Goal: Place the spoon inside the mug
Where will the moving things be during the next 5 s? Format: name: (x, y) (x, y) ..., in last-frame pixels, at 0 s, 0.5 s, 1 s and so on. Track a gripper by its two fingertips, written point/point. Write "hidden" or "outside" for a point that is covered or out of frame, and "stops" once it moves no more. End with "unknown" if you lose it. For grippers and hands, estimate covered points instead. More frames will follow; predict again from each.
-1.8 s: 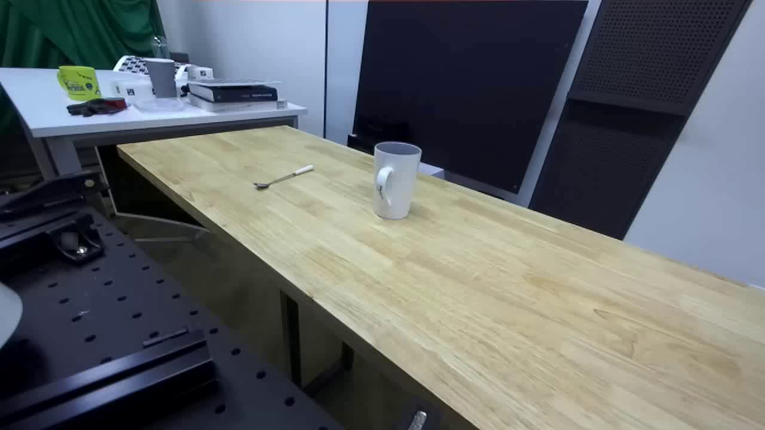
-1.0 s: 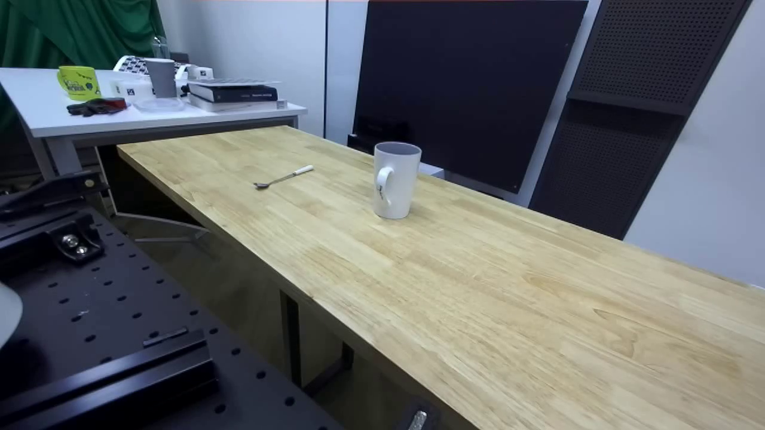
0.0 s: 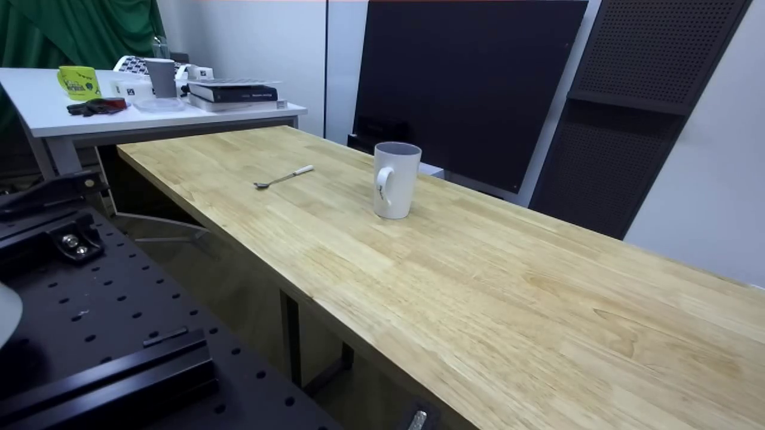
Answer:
metal spoon with white handle: (285, 177) (285, 177) (285, 177) (285, 177) (285, 177) (285, 177) (285, 177) (285, 177) (285, 177) (285, 178) (298, 168)
gripper: outside (334, 23)/(293, 23) (319, 57)/(283, 52) (326, 60)/(290, 57) (341, 105)/(308, 99) (331, 138)/(301, 131) (324, 152)/(296, 144) (329, 163)/(302, 155) (321, 170)/(298, 163) (314, 172)/(305, 169) (324, 170)/(319, 169)

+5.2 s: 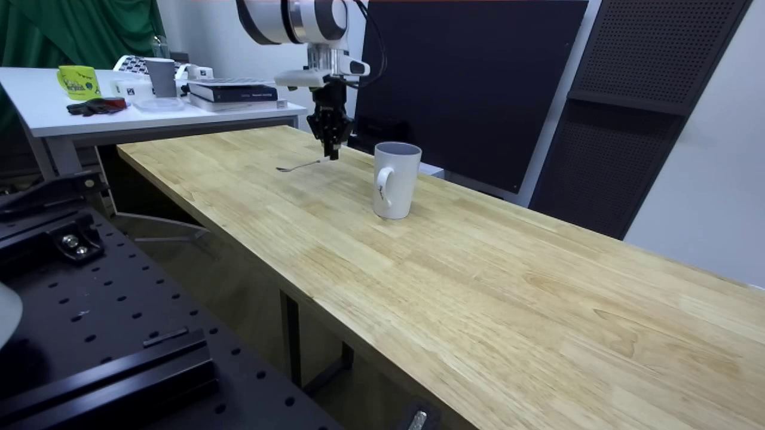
metal spoon with white handle: (305, 164) (353, 101) (406, 70) (406, 92) (405, 82) (416, 88) (422, 101) (420, 114) (417, 128) (406, 131) (402, 136)
gripper: (334, 159)/(330, 158) (376, 92)/(371, 93) (425, 50)/(420, 54) (429, 66)/(425, 69) (425, 49)/(421, 52) (441, 50)/(437, 54) (447, 63)/(442, 67) (448, 73)/(444, 76) (441, 89)/(438, 92) (431, 92)/(428, 94) (424, 96)/(421, 98)

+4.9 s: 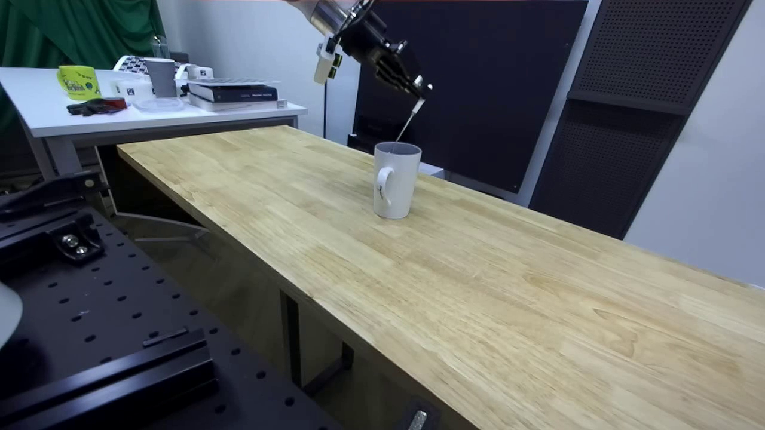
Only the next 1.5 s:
metal spoon with white handle: (402, 134) (404, 152) (405, 164) (404, 164)
gripper: (425, 95)/(422, 97) (417, 108)/(412, 110) (392, 90)/(375, 99) (343, 79)/(315, 86)

